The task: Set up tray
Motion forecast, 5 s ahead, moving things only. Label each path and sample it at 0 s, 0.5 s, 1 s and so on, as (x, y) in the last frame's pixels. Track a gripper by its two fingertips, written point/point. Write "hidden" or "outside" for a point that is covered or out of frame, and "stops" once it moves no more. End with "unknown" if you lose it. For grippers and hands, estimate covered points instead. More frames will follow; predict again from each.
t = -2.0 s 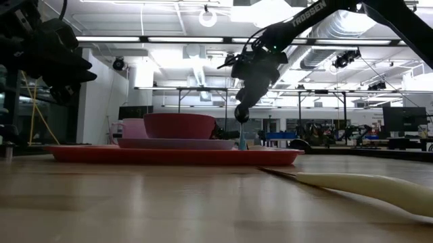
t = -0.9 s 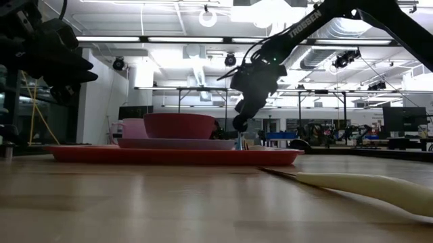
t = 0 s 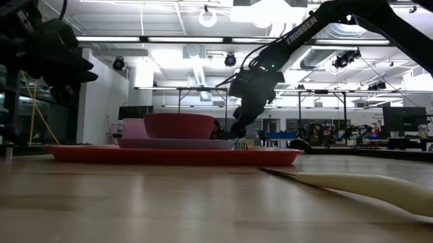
spoon with blue handle: (237, 136) (237, 136) (237, 138) (236, 138) (235, 138) (240, 145) stops
robot's right gripper: (237, 129)/(237, 129) (236, 130)/(236, 130) (236, 133)/(236, 133) (234, 132)/(234, 132) (233, 133)/(233, 133) (233, 133)/(232, 133) (240, 137)/(238, 138) (239, 149)/(235, 149) stops

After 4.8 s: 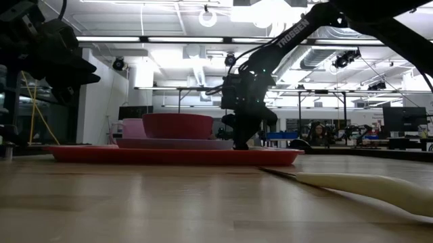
robot's right gripper: (237, 149)/(235, 149) (236, 146)/(234, 146) (237, 146)/(234, 146) (236, 144)/(233, 144) (242, 134)/(239, 135) (251, 132)/(249, 133) (252, 132)/(251, 134) (253, 140)/(252, 142) stops

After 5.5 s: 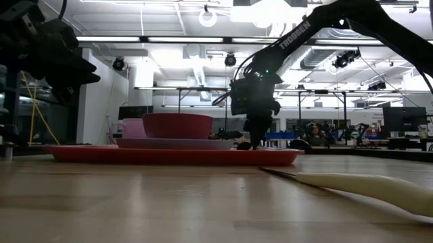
robot's right gripper: (254, 147)/(253, 149) (254, 147)/(253, 149) (254, 147)/(253, 149) (253, 146)/(252, 147) (249, 141)/(248, 142) (251, 140)/(249, 142) (252, 141)/(251, 142) (252, 141)/(251, 142) (251, 142)/(250, 144) (248, 142)/(247, 143) (245, 142)/(243, 143)

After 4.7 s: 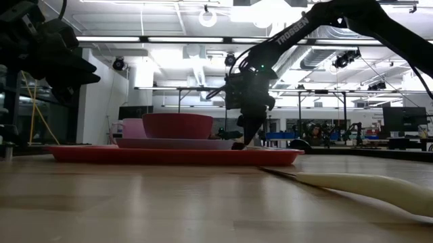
robot's right gripper: (247, 142)/(246, 143) (245, 142)/(243, 143) (247, 139)/(246, 141) (248, 139)/(247, 140) (246, 140)/(245, 141) (247, 143)/(246, 144) (248, 143)/(247, 144) (246, 142)/(244, 144) (243, 142)/(242, 143) (247, 133)/(246, 134) (260, 147)/(258, 148)

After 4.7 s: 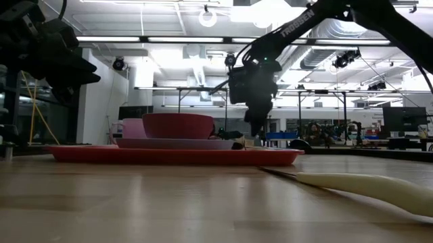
robot's right gripper: (254, 134)/(253, 136) (256, 148)/(255, 149) (249, 142)/(249, 143) (234, 138)/(236, 139) (242, 140)/(245, 141) (242, 140)/(245, 141) (241, 140)/(243, 141) (240, 139)/(242, 141) (241, 144)/(244, 145) (239, 143)/(242, 145) (237, 142)/(239, 144)

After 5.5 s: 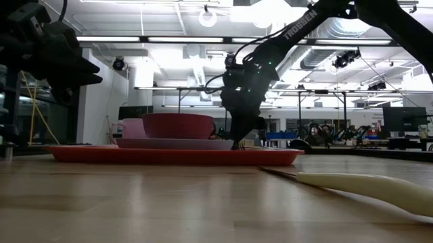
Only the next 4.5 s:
robot's left gripper: (101, 81)/(98, 71) (101, 82)/(98, 71) (101, 82)/(98, 71) (101, 81)/(98, 71) (101, 81)/(98, 71) (101, 81)/(98, 71) (101, 81)/(98, 71) (92, 76)/(87, 63) (58, 31)/(42, 11) outside
robot's right gripper: (230, 139)/(233, 141) (229, 138)/(231, 140) (236, 128)/(239, 130) (255, 135)/(256, 138) (262, 133)/(262, 136) (249, 136)/(249, 138) (286, 133)/(286, 136) (294, 105)/(295, 107) (321, 58)/(325, 61) (336, 35)/(345, 41)

